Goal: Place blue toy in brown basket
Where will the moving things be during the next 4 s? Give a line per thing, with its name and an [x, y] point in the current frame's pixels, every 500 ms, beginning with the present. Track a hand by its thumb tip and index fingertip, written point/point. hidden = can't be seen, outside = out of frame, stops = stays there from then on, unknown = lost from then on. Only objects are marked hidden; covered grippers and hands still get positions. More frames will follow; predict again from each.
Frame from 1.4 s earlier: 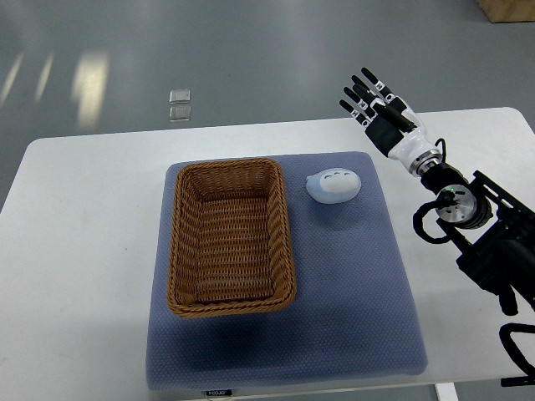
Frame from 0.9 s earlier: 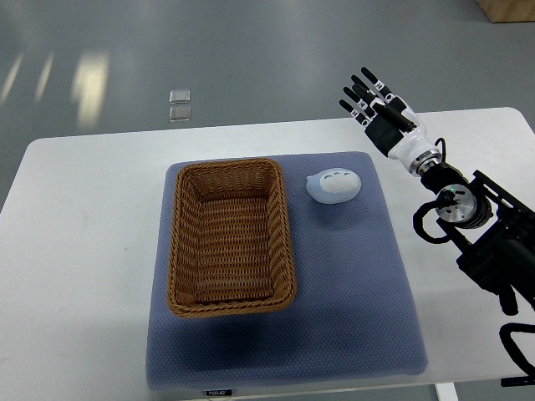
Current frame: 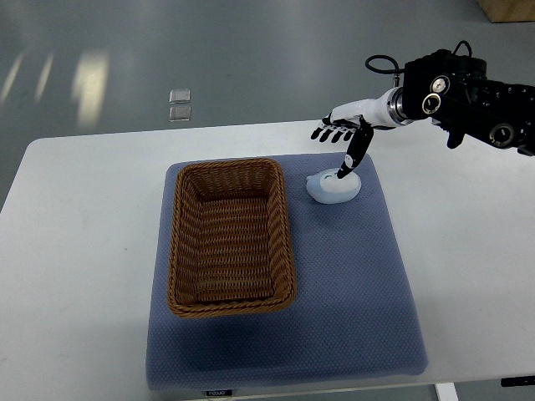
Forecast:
light blue plush toy: [334, 185] [334, 185] [336, 187] [330, 170] [257, 164] [225, 220] [213, 240] stops
black and white robot hand: [340, 175]/[313, 137] [337, 198]/[311, 159] [346, 203]/[328, 169] [334, 177]/[329, 147] [264, 171]/[251, 137] [233, 229]/[217, 196] [230, 213]/[202, 172] [308, 99]/[280, 56] [380, 81]/[374, 43]

